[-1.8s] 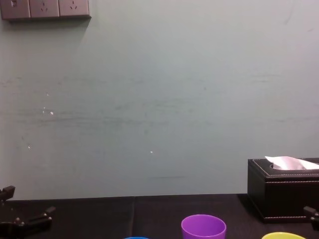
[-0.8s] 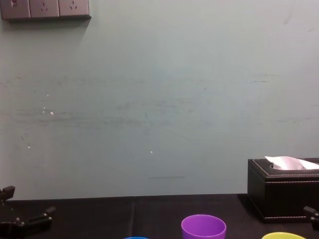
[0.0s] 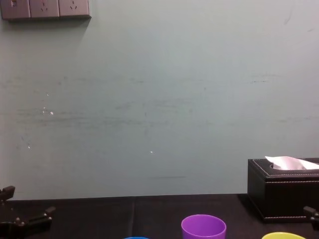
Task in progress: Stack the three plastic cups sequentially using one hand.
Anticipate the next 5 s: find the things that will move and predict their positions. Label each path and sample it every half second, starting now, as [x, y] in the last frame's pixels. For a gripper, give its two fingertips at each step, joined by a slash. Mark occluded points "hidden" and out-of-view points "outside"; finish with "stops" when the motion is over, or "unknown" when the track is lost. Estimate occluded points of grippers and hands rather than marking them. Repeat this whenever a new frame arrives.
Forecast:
right gripper: [306, 211]/[318, 207] [311, 201]/[318, 197] outside outside outside outside outside outside outside outside outside

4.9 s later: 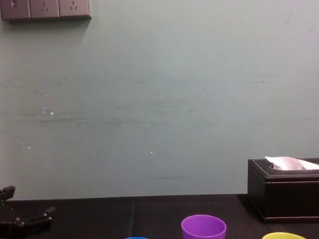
yellow-green plastic cup: [283, 237] [286, 233] [268, 218] [245, 200] [222, 182] [210, 185] [205, 193] [205, 203] [204, 216] [204, 227] [204, 227]
right gripper: outside outside outside outside [195, 178]/[219, 165] [189, 185]/[212, 172] [184, 194]/[207, 180] [184, 206]/[207, 190] [181, 213]/[208, 196] [180, 214]/[211, 196] [185, 207]/[215, 189]

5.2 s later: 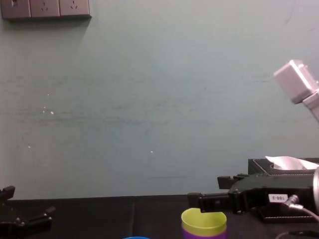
right gripper: [189, 200]/[219, 183] [182, 238]/[212, 218] outside outside outside outside outside outside outside outside outside

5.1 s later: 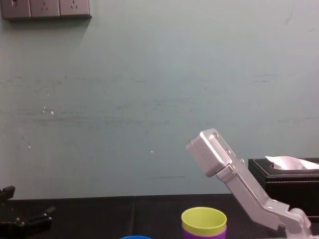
blue plastic cup: [136, 238] [137, 219] [139, 201] [173, 180] [192, 180] [201, 193] [204, 204] [204, 213] [203, 222] stops
right gripper: outside outside [120, 204]/[148, 186] [155, 182]/[179, 168] [175, 181]/[197, 168] [184, 195]/[206, 181] [187, 204]/[211, 188] [187, 209]/[214, 192] [186, 215]/[216, 196] [196, 197]/[230, 178] [228, 185]/[268, 171]

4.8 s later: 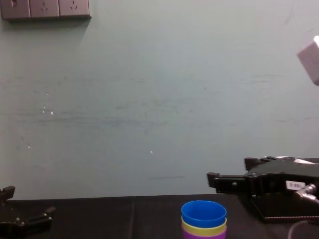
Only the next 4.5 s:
right gripper: [209, 180]/[246, 164] [257, 192]/[301, 181] [274, 238]/[317, 231] [272, 238]/[317, 230] [271, 237]/[317, 228] stops

